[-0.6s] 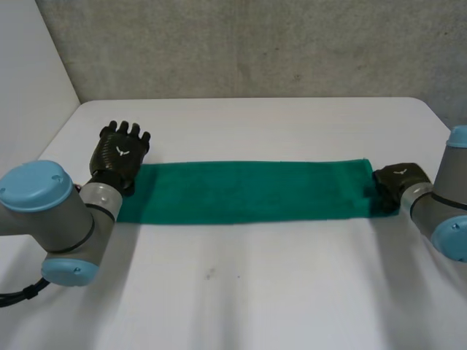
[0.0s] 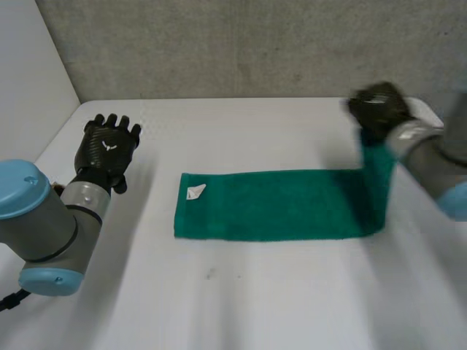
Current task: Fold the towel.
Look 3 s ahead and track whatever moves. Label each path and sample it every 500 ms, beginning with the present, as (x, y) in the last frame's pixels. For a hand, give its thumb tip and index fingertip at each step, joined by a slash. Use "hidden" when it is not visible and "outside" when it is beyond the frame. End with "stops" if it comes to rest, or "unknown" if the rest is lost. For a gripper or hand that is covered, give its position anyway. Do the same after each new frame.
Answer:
green towel: (292, 201) (260, 206) (241, 211) (239, 218) (238, 224) stops
left robot hand: (121, 190)/(137, 126) (166, 186)/(185, 121) (193, 185)/(212, 117) (192, 186)/(208, 116) (194, 198)/(205, 127) (207, 253)/(208, 187) (200, 190)/(199, 116)
right robot hand: (367, 140)/(352, 112) (318, 199)/(298, 157) (283, 233)/(258, 182) (269, 232)/(236, 175) (260, 231)/(224, 173) (273, 235)/(250, 187) (303, 159)/(294, 97)

